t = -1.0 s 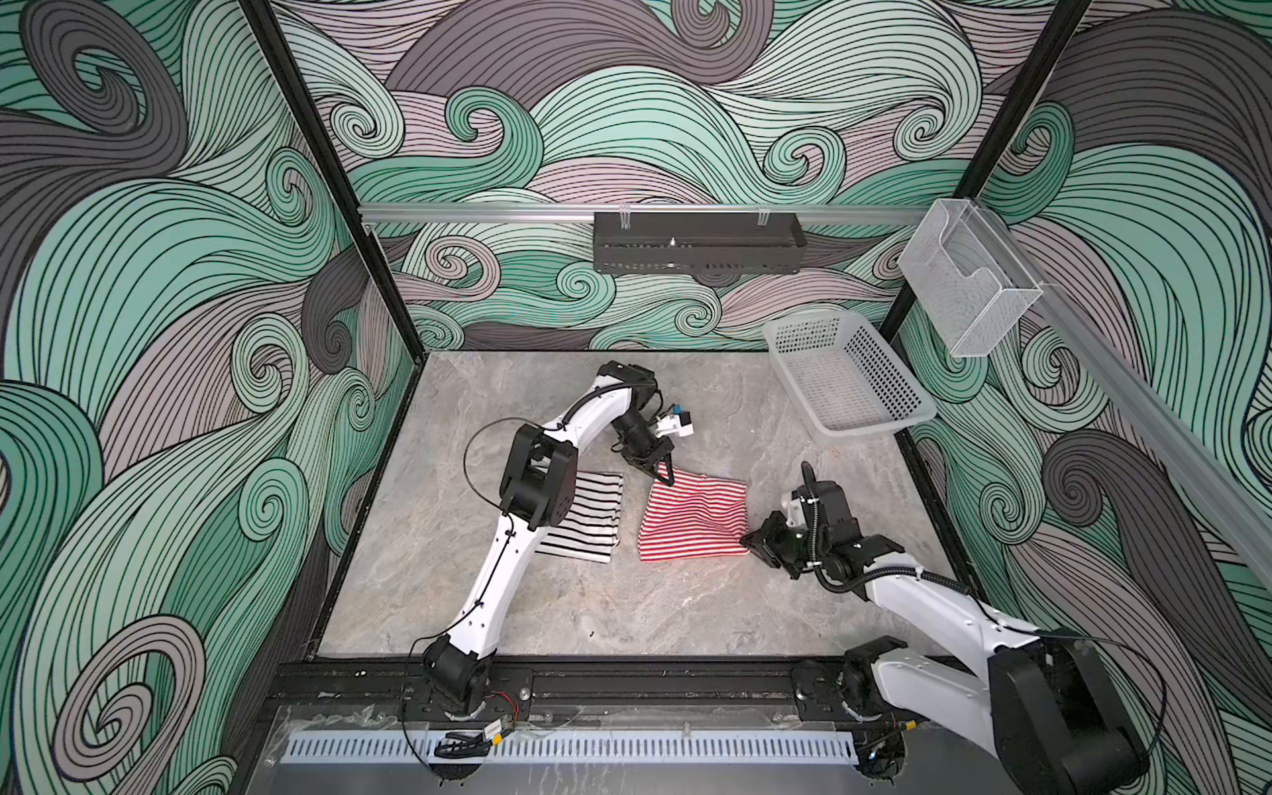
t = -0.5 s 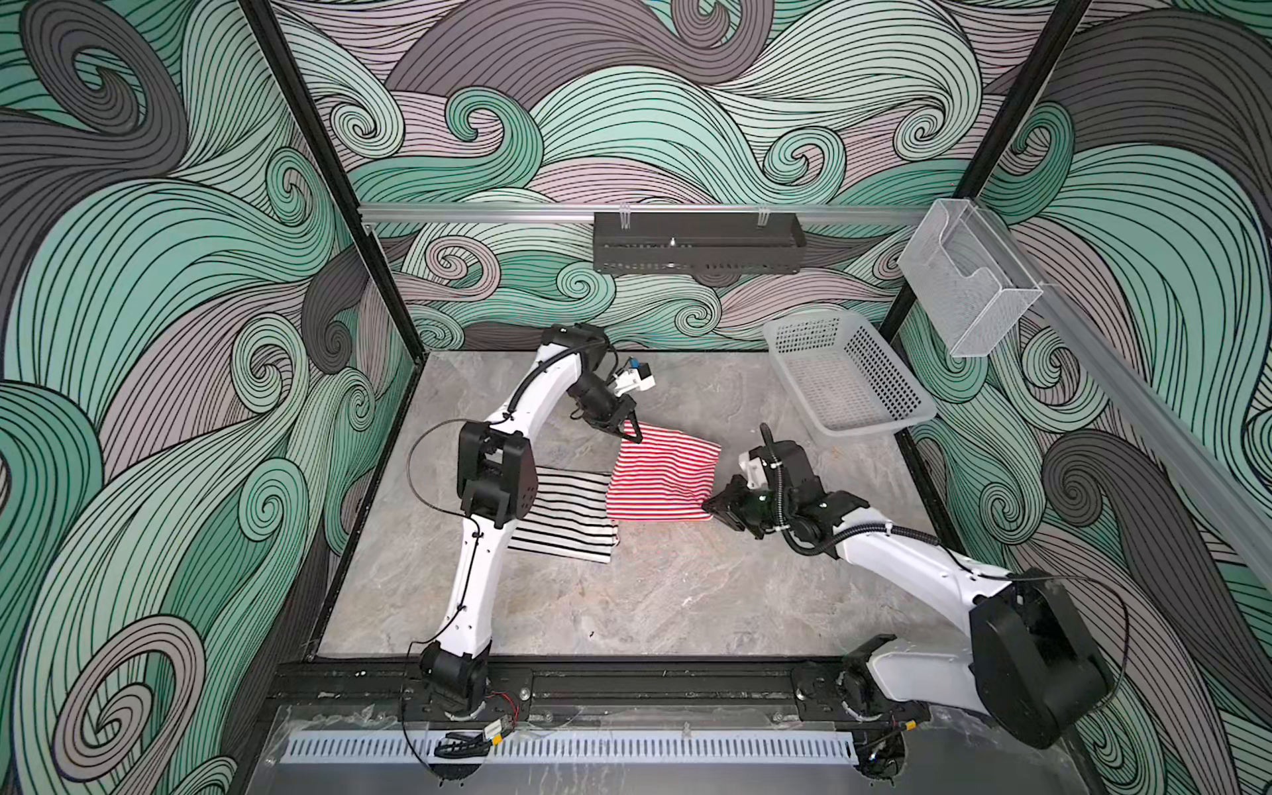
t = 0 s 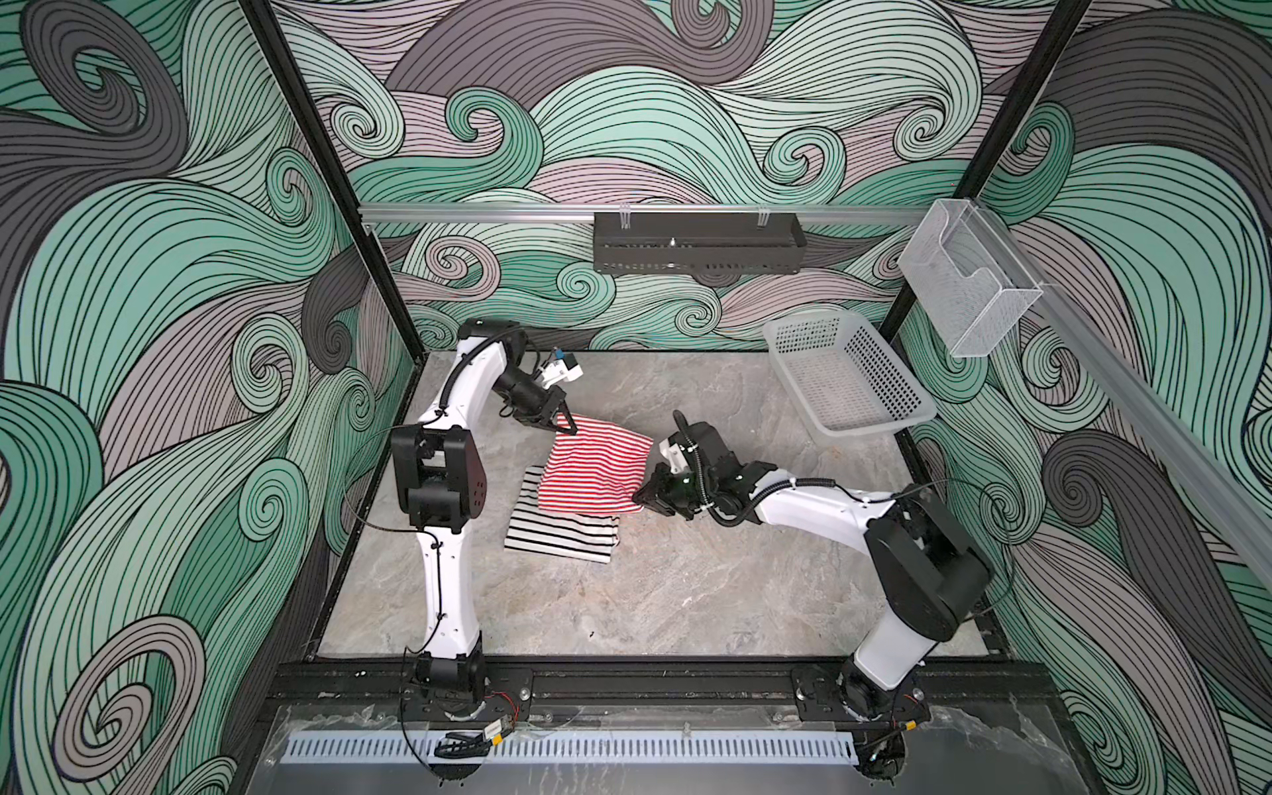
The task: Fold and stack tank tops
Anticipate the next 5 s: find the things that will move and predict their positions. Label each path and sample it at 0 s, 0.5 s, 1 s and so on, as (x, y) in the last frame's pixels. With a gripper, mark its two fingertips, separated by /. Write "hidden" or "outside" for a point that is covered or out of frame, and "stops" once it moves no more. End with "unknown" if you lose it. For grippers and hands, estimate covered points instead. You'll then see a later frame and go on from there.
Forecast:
red and white striped tank top: (594, 469) (576, 486) (564, 504) (564, 515) stops
robot's left gripper: (572, 432)/(575, 432) (544, 454)/(547, 453) (539, 473)/(543, 473) (517, 489)/(533, 491) (516, 474)/(531, 479) (532, 552)/(543, 556) (525, 549)/(538, 555) (519, 545)/(533, 553) (523, 498)/(540, 508) (477, 472)/(507, 477) (481, 460)/(523, 457)
robot's right gripper: (633, 499)/(634, 499) (605, 514)/(606, 514) (607, 533)/(608, 534) (610, 537)/(624, 543) (590, 521)/(591, 521) (592, 547)/(592, 547) (593, 494)/(593, 494) (618, 522)/(619, 522) (629, 511)/(640, 515) (678, 482)/(699, 487) (798, 443)/(822, 455)

